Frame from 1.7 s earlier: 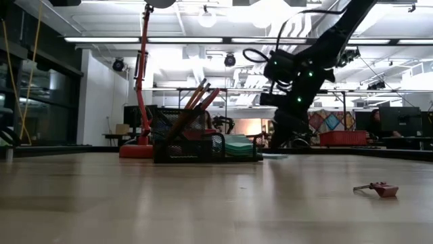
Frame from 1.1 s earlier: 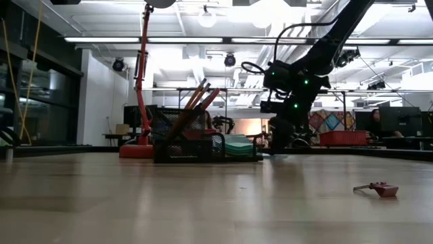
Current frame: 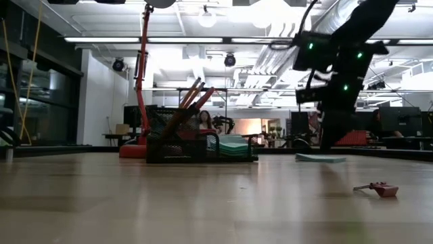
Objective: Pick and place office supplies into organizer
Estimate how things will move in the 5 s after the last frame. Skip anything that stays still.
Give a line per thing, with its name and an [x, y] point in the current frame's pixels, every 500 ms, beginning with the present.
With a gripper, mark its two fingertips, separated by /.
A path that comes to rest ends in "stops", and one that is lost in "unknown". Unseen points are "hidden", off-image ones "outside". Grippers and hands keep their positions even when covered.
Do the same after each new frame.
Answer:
green sticky note pad: [321, 159] [321, 159] [321, 159] [321, 159] [325, 156] [319, 152] [296, 142] [269, 129] [242, 116] [252, 143] [260, 164]
robot's right gripper: [322, 154]/[321, 147] [297, 146]/[300, 140] [301, 166]/[305, 157] [307, 169]/[312, 162] [311, 168]/[311, 168] [310, 155]/[310, 155] [282, 114]/[282, 114] [252, 90]/[252, 90] [233, 97]/[233, 97] [226, 129]/[226, 129] [226, 130]/[225, 130]

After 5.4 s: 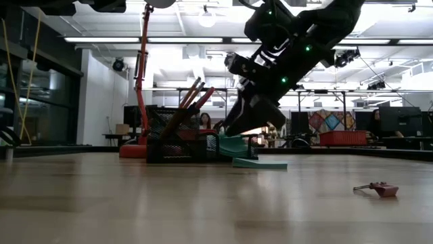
green sticky note pad: [260, 164] [260, 164] [260, 164] [260, 164] [263, 163] [271, 159] [275, 147] [279, 133] [262, 104] [240, 110] [237, 127]
robot's right gripper: [226, 135]/[225, 125] [232, 118]/[230, 110] [241, 130]/[246, 125] [237, 170]/[245, 156] [249, 188]/[256, 178] [258, 177]/[258, 177] [261, 136]/[261, 136] [260, 119]/[260, 119] [248, 89]/[248, 89] [224, 97]/[224, 97] [226, 123]/[226, 123]

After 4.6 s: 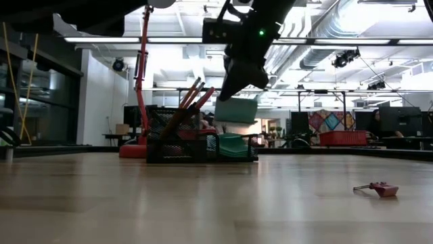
green sticky note pad: [236, 112] [237, 131] [236, 142] [235, 144] [234, 144] [234, 144] [234, 146] [239, 150] stops
robot's right gripper: [221, 99]/[221, 99] [225, 127]/[225, 127] [223, 137]/[223, 137] [216, 129]/[216, 122] [219, 112]/[220, 108] [237, 125]/[237, 124] [234, 134]/[234, 134] [236, 150]/[236, 150] [234, 126]/[234, 126] [294, 119]/[292, 121] [314, 88]/[333, 119]

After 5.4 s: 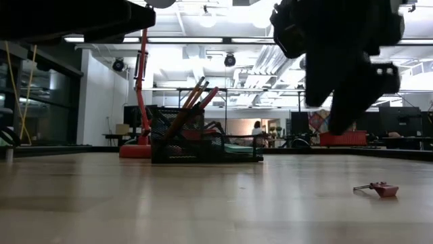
red binder clip: [380, 190] [380, 190] hidden hidden hidden hidden hidden hidden hidden [230, 127] hidden
robot's left gripper: [152, 5]/outside [152, 5]/outside outside outside outside outside outside outside outside outside outside
robot's right gripper: [316, 108]/[337, 133] [352, 98]/[360, 119] [397, 187]/[393, 188] [343, 207]/[354, 202] [335, 221]/[344, 206] [342, 218]/[346, 211] [335, 190]/[336, 188] [312, 166]/[312, 164] [259, 113]/[260, 112] [206, 108]/[207, 108] [174, 118]/[175, 118]

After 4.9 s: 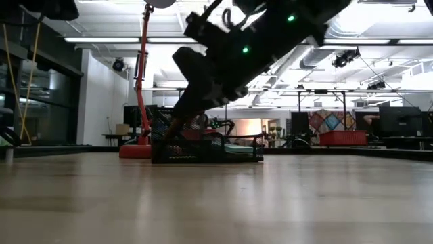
green sticky note pad: [238, 149] [238, 149] [235, 149] [223, 149] [220, 148] [218, 148] [212, 148] [208, 149] [205, 149] [202, 149] [201, 149]
red binder clip: hidden hidden hidden hidden [190, 112] [182, 122] [159, 156] [155, 164] [157, 166] stops
black mesh desk organizer: [201, 139] [201, 139] [198, 139] [188, 139] [185, 139] [184, 139] [177, 139] [170, 138] [163, 138] [156, 137] [155, 137]
robot's right gripper: [176, 114]/[177, 114] [178, 112]/[179, 113] [182, 103]/[183, 104] [183, 125]/[185, 126] [179, 121]/[180, 122] [168, 122]/[169, 123] [160, 124]/[171, 132] [157, 128]/[172, 135] [172, 120]/[185, 121] [178, 110]/[188, 112] [164, 120]/[184, 130]

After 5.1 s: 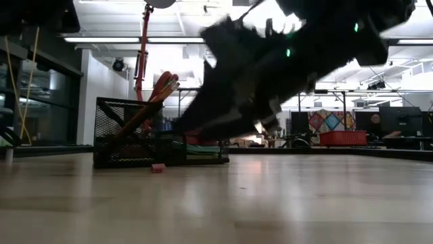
robot's left gripper: outside outside outside [89, 1]/outside [88, 5]/outside [88, 6]/[69, 0] [87, 5]/outside [87, 7]/[66, 1] [86, 9]/[64, 4] stops
robot's right gripper: [173, 128]/[193, 137] [134, 168]/[162, 171] [146, 188]/[173, 183] [170, 190]/[170, 190] [170, 192]/[186, 187] [140, 174]/[170, 175] [148, 176]/[166, 176] [167, 181]/[168, 181] [157, 189]/[173, 188] [137, 182]/[171, 182] [152, 183]/[180, 182]

